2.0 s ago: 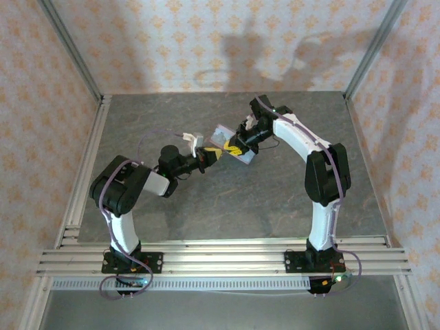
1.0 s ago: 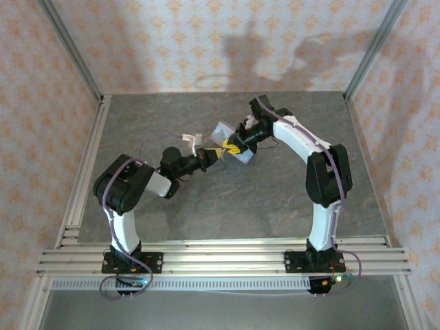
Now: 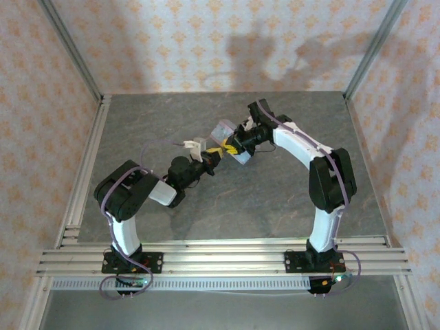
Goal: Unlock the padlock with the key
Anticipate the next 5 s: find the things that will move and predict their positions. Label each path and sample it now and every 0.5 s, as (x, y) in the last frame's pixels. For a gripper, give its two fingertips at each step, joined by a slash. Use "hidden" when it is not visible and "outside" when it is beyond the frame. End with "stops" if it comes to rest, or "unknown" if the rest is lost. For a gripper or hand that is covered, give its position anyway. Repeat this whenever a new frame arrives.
small blue padlock: (225, 149) (226, 157) stops
small silver key: (223, 152) (224, 160) stops
robot's left gripper: (221, 150)/(221, 150) (222, 158)/(222, 158) (222, 161)/(226, 163) (212, 159)/(217, 161) (216, 162)/(219, 163) (218, 159)/(220, 159) stops
robot's right gripper: (224, 149)/(225, 150) (225, 157)/(226, 158) stops

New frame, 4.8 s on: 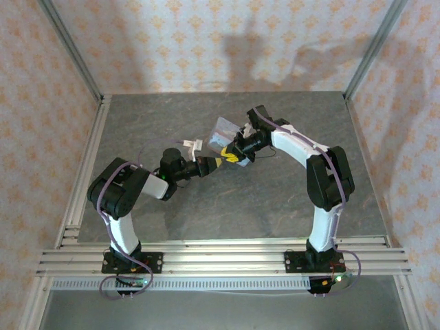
pastel cartoon tin box: (231, 142) (231, 142) (232, 140) (232, 140) (230, 141) (228, 143) (225, 148) (224, 151) stops
small blue padlock: (225, 157) (225, 157) (225, 156) (225, 156) (226, 160) (227, 167) (227, 171) (227, 173) stops
small silver key: (222, 160) (222, 159) (223, 159) (223, 158) (223, 163) (224, 171) (225, 176) (225, 179) stops
robot's left gripper: (219, 160)/(221, 160) (221, 159)/(221, 159) (222, 158)/(222, 158) (222, 157)/(222, 157) (225, 163)/(225, 163) (223, 170)/(223, 170) (227, 177)/(227, 177) (224, 182)/(224, 182) stops
robot's right gripper: (225, 157)/(226, 158) (225, 157)/(226, 158) (225, 156)/(226, 157) (225, 156)/(226, 157) (228, 160)/(229, 161) (226, 166)/(227, 167) (224, 168)/(230, 172) (225, 166)/(233, 171) (233, 175)/(240, 181) (227, 169)/(234, 175) (225, 170)/(232, 176)

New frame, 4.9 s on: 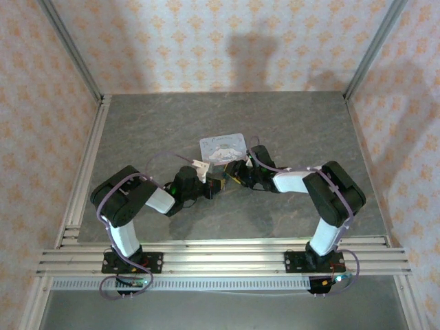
pastel cartoon tin box: (223, 152) (221, 152) (219, 153) (214, 152) (212, 152) (214, 150) (214, 149) (213, 149) (213, 148) (212, 146) (212, 145)
small blue padlock: (225, 175) (223, 175) (223, 175) (220, 174) (219, 174) (218, 172) (217, 170) (216, 168) hidden (208, 164) (208, 163)
small silver key: (223, 181) (222, 181) (222, 181) (220, 181) (219, 181) (217, 177) (216, 175) (214, 173) hidden hidden hidden
robot's left gripper: (223, 182)/(223, 182) (222, 184)/(222, 184) (221, 184)/(221, 184) (221, 184)/(221, 184) (217, 183)/(217, 183) (206, 180)/(212, 180) (209, 180)/(214, 179) (209, 180)/(214, 179) (194, 170)/(200, 170) (191, 168)/(197, 166) (192, 163)/(197, 161)
robot's right gripper: (226, 171)/(233, 176) (222, 172)/(230, 177) (220, 173)/(229, 177) (217, 174)/(223, 176) (218, 174)/(219, 175) (220, 173)/(221, 173) (220, 171)/(221, 171) (222, 174)/(222, 174) (212, 167)/(220, 171) (211, 164)/(219, 168) (211, 163)/(219, 166)

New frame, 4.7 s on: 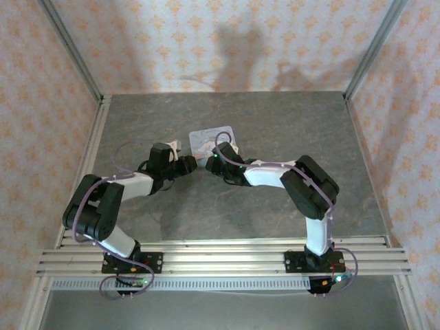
pastel cartoon tin box: (212, 145) (212, 144) (212, 143) (214, 142) (216, 141) (218, 138) stops
small blue padlock: (208, 164) (207, 162) (206, 160) (207, 160) (208, 158) (208, 156) stops
robot's left gripper: (191, 164)/(196, 162) (193, 164)/(198, 162) (193, 164)/(198, 162) (192, 167)/(197, 165) (195, 169)/(200, 168) (195, 167)/(198, 163) (202, 166)/(203, 163) (201, 163)/(202, 159) (202, 161)/(203, 158) stops
robot's right gripper: (210, 164)/(218, 167) (210, 161)/(219, 163) (209, 162)/(218, 164) (211, 161)/(214, 162) (210, 161)/(211, 161) (207, 155)/(208, 155) stops

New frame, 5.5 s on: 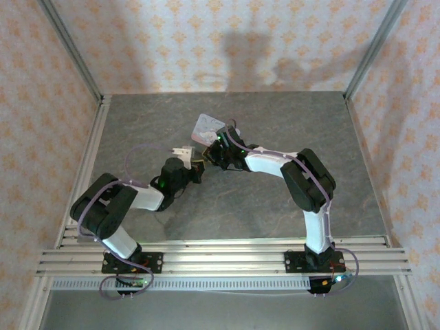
pastel cartoon tin box: (215, 138) (213, 140) (212, 140) (211, 142) (209, 145) stops
small blue padlock: (207, 156) (208, 159) (208, 160) (209, 162) (210, 165) (208, 165) (207, 164) (206, 165) (205, 167) stops
small silver key: (205, 161) (206, 164) (207, 166) (207, 169) (208, 172) (206, 175) (205, 175) stops
robot's left gripper: (204, 162)/(204, 162) (205, 166)/(205, 166) (207, 169)/(207, 169) (207, 170)/(207, 170) (207, 174)/(207, 174) (201, 184)/(202, 184) (200, 183)/(200, 183) (196, 176)/(196, 176) (191, 176)/(191, 176) stops
robot's right gripper: (204, 156)/(205, 157) (205, 160)/(207, 161) (204, 159)/(208, 162) (208, 163)/(209, 164) (205, 164)/(210, 168) (208, 168)/(216, 174) (209, 174)/(217, 178) (206, 168)/(213, 172) stops

